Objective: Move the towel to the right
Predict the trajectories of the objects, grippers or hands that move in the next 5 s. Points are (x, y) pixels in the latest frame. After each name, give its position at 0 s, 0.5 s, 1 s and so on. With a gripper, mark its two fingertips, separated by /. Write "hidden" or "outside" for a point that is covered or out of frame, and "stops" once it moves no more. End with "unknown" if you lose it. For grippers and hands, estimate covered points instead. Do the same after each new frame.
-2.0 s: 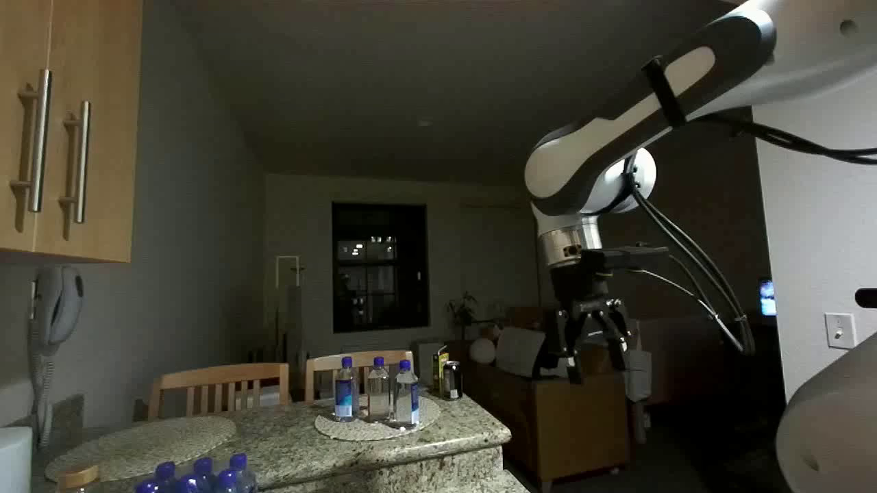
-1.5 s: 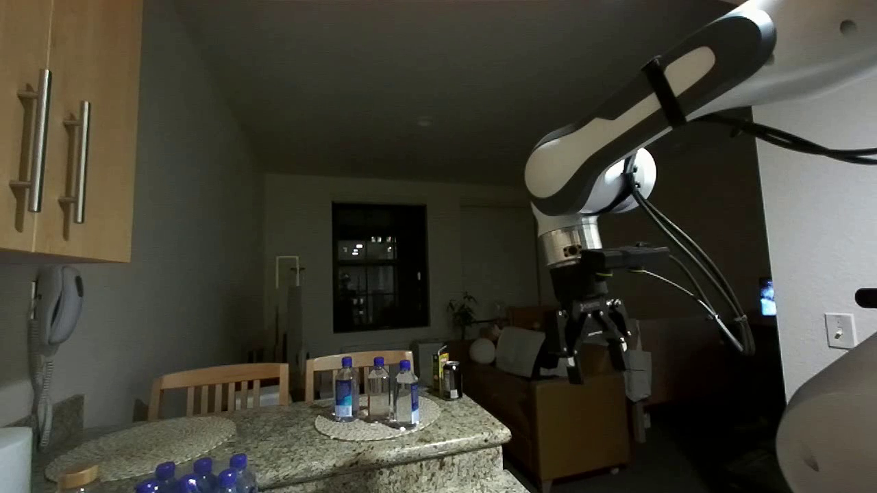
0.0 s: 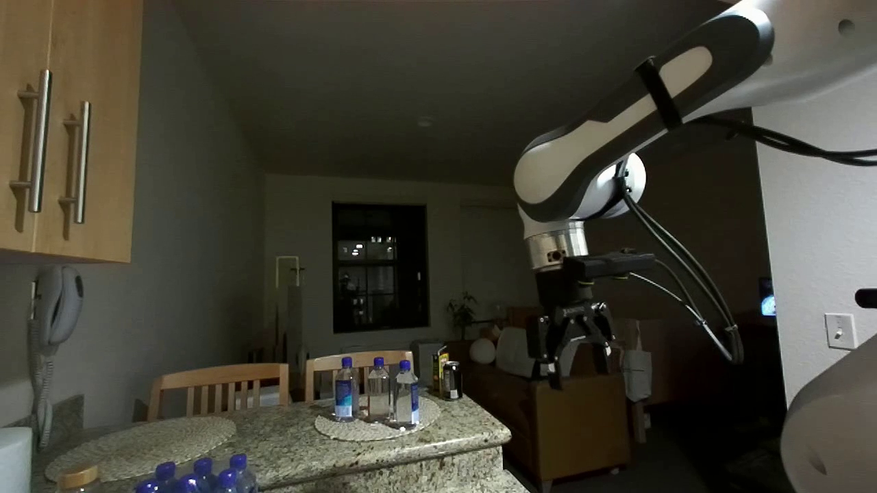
gripper: (604, 373)/(561, 388) (535, 393)/(486, 412) (464, 405)/(410, 424) (465, 406)/(411, 424) (462, 403)/(409, 421) (424, 400)/(374, 414) (391, 433)/(342, 451) (387, 440)/(337, 459) (385, 445)/(334, 465) (370, 490)/outside outside

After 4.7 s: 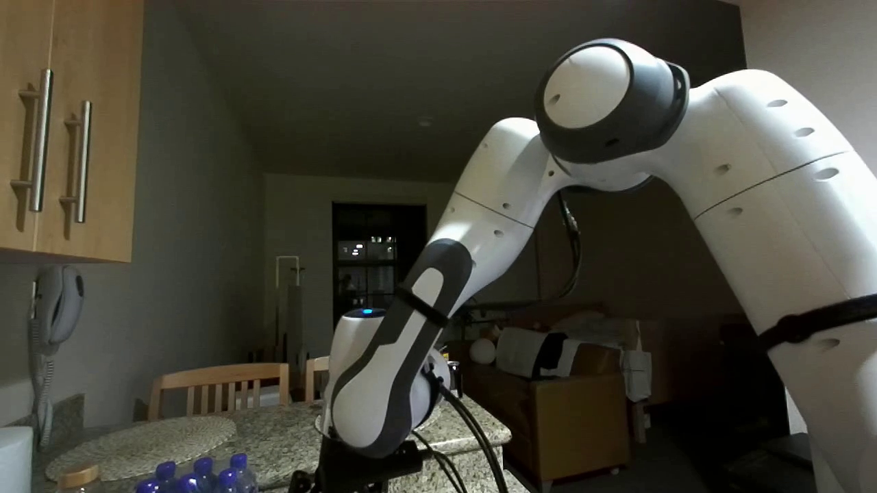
gray towel: hidden hidden hidden hidden hidden hidden (288, 482) (311, 470) (347, 457) (384, 449) (438, 455)
gripper: outside outside outside outside outside outside (286, 488)/(274, 489) (321, 438)/(311, 438) (342, 428)/(333, 427) (373, 416)/(366, 416) (424, 423)/(418, 424)

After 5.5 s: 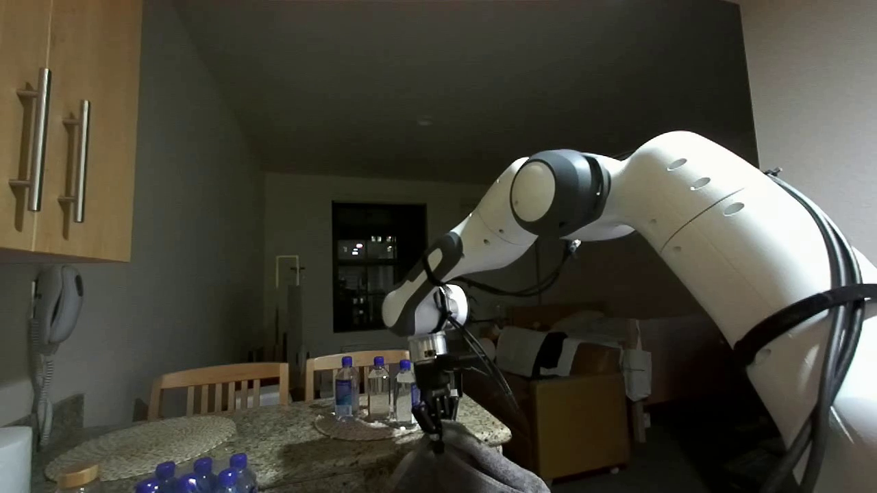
gray towel: (465, 475) (485, 482) (503, 488) hidden hidden hidden hidden hidden hidden hidden hidden
gripper: (446, 449)/(441, 451) (458, 466)/(454, 468) (486, 492)/outside outside (497, 473)/(494, 488) (518, 461)/(514, 473) (535, 462)/(532, 472) (549, 472)/(548, 482) (527, 479)/(522, 489) (504, 479)/(495, 491) (505, 480)/(495, 492)

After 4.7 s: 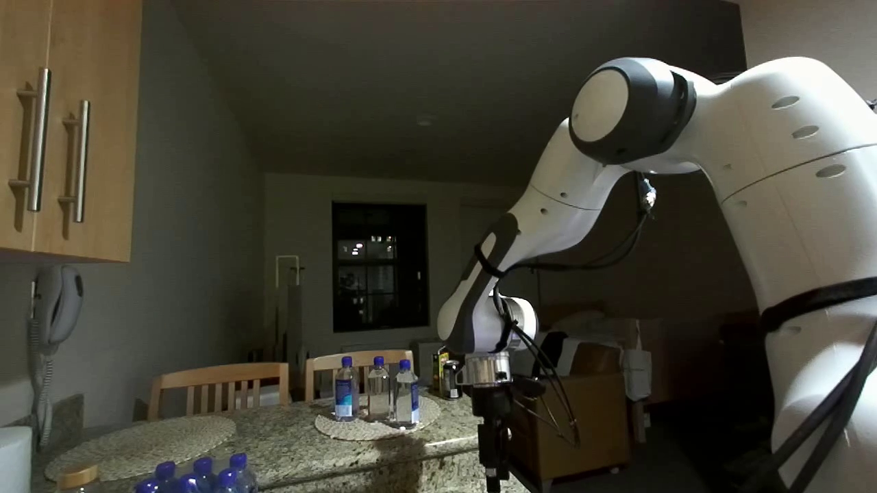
gripper: (505, 480)/(495, 492) (504, 480)/(494, 492) (488, 486)/outside outside outside outside outside outside (391, 492)/outside (414, 484)/outside (441, 473)/(421, 490)

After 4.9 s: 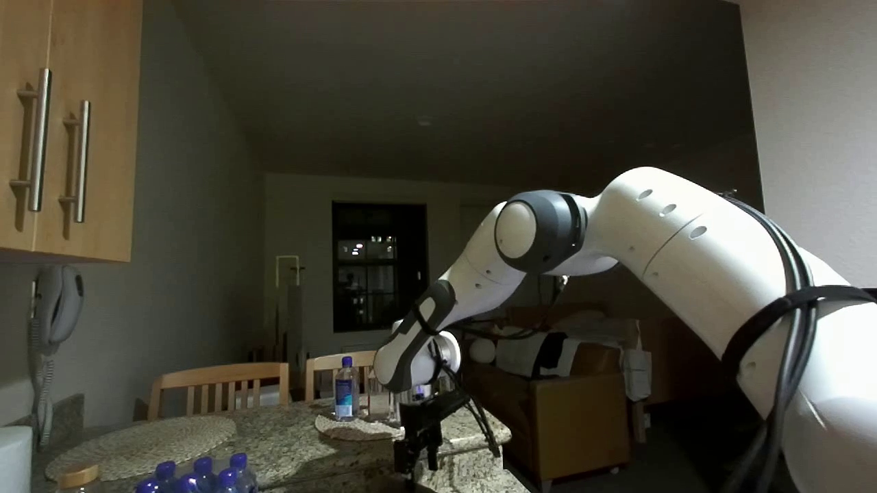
gripper: (433, 470)/(412, 489) (468, 485)/outside (502, 482)/(496, 487) (499, 489)/outside outside outside outside outside outside outside outside

